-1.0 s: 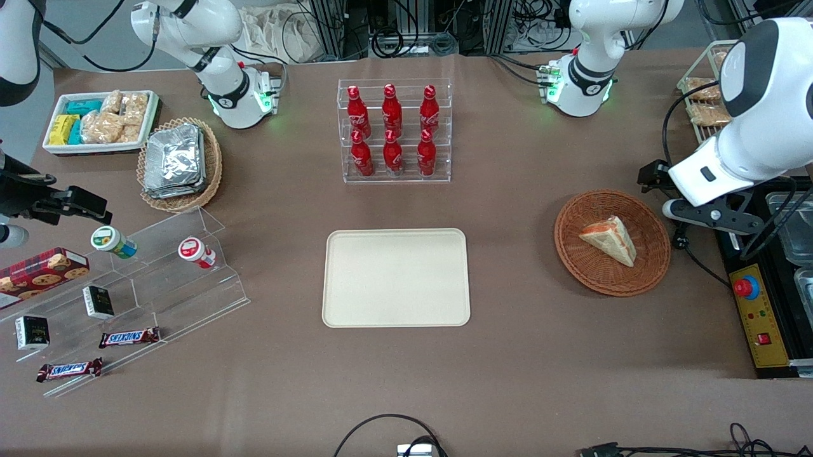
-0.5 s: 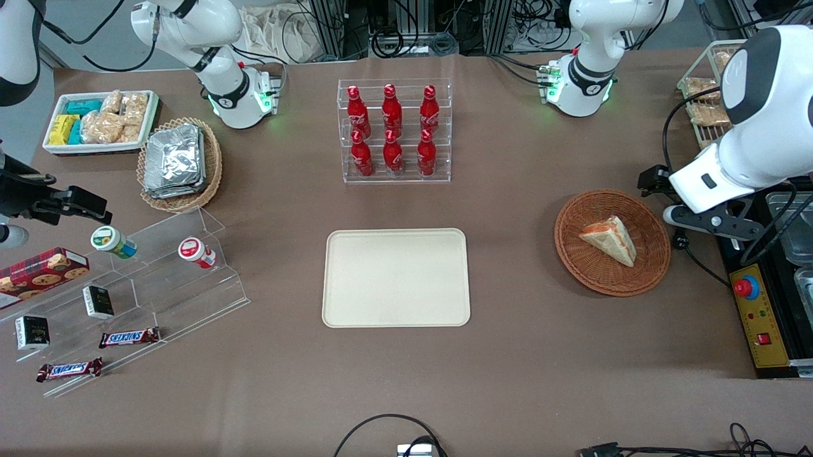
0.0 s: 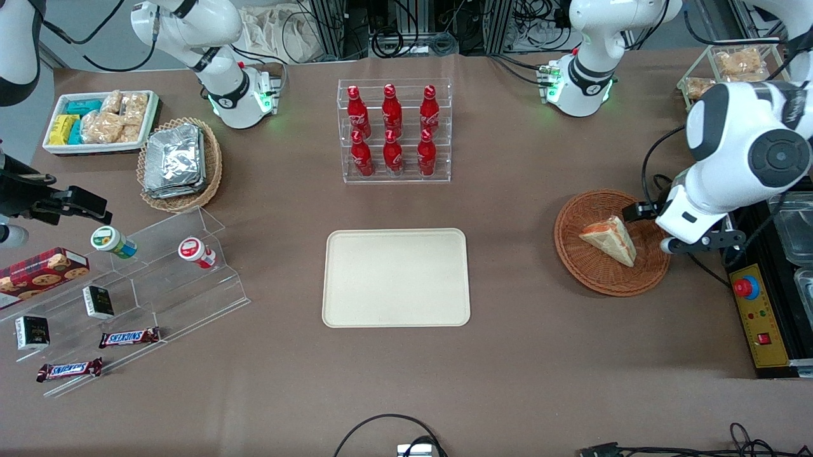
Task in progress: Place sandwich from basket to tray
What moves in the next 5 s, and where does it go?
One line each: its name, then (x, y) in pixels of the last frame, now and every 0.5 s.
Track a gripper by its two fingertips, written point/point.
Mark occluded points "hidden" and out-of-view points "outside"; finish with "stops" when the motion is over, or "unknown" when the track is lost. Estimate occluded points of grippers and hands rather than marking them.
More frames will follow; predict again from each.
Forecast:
triangular sandwich: (611, 240) (611, 240) (612, 241) (613, 243) (614, 245) (577, 246) (485, 257) (460, 265) (447, 270) stops
gripper: (631, 218)/(673, 211) (623, 235)/(650, 213) (608, 238)/(627, 214) (605, 238)/(621, 217) (610, 239)/(617, 230) (590, 235)/(597, 230) (482, 238)/(490, 237) (444, 256)/(451, 255) (440, 258)/(453, 256) (457, 260)/(493, 252) (520, 232)/(563, 226)

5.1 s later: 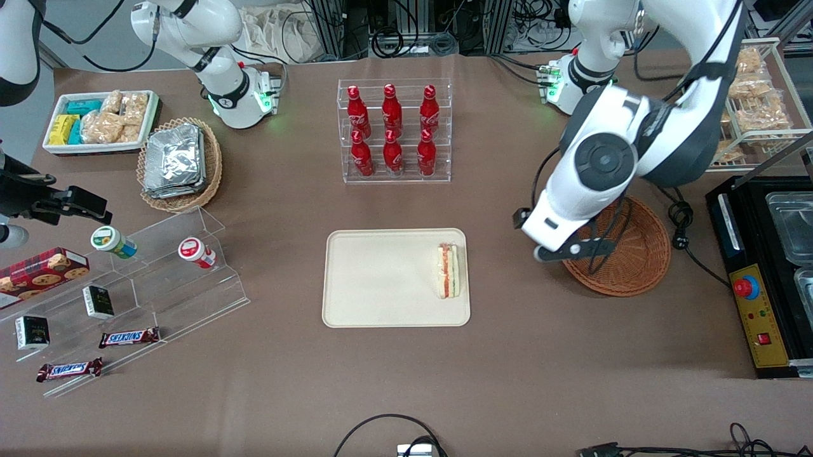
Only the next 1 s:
gripper: (528, 226)/(571, 221) (588, 208)/(634, 205) (663, 196)/(712, 196)

